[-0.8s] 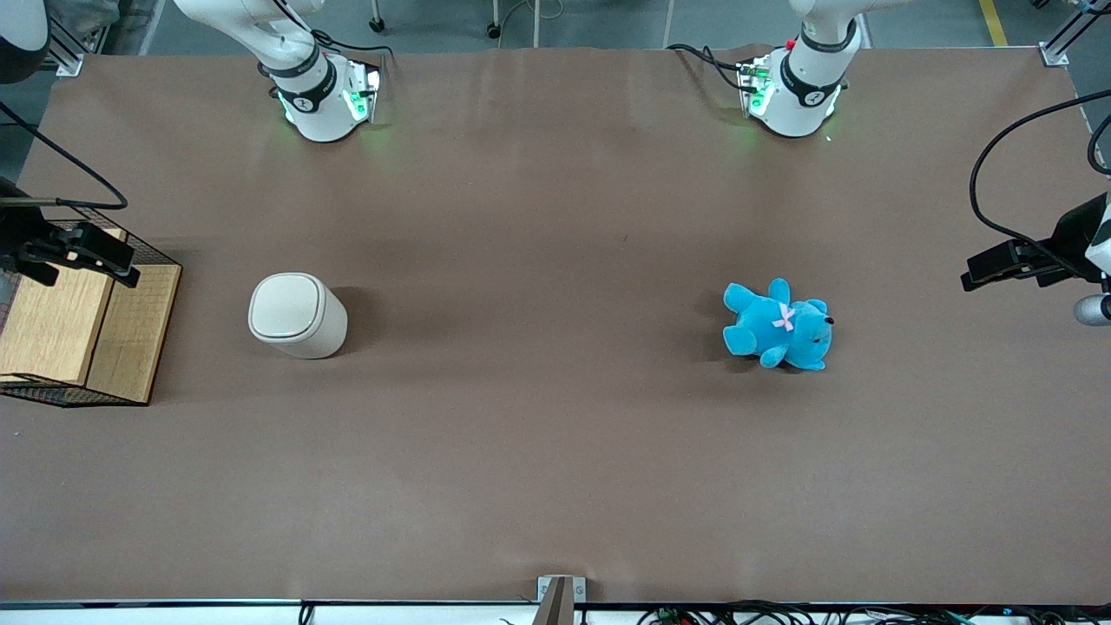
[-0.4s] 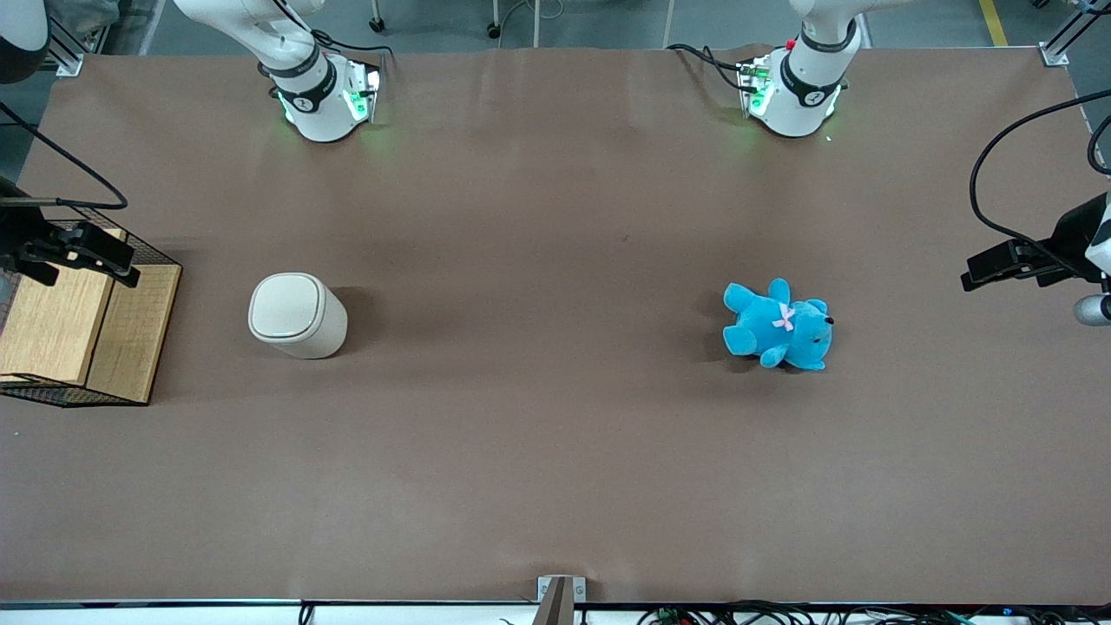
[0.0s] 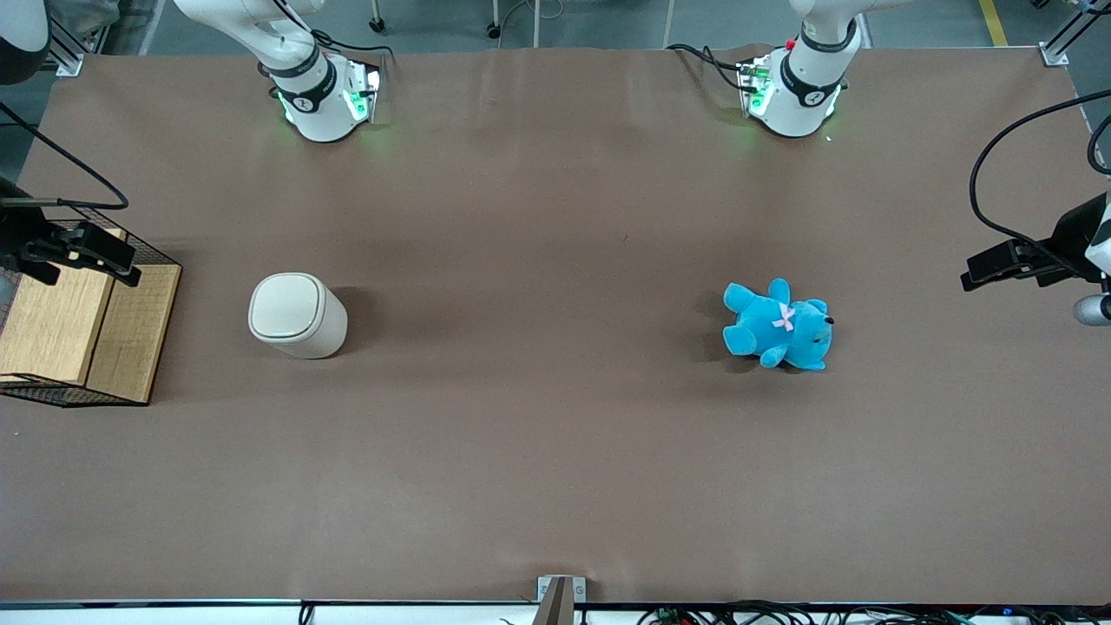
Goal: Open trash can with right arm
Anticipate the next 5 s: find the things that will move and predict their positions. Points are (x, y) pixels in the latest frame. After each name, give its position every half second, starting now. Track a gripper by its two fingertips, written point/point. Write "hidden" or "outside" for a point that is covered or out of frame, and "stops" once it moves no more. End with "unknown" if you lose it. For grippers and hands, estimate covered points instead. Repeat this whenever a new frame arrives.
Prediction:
gripper: (61, 279)/(135, 280) (111, 272)/(177, 273) (198, 269)/(233, 269) (258, 288)/(259, 288) (284, 299)/(284, 299) (298, 301)/(298, 301) (302, 306)/(302, 306) (277, 296)/(279, 296) (150, 285)/(183, 285) (58, 284)/(130, 282) (44, 241)/(117, 238)

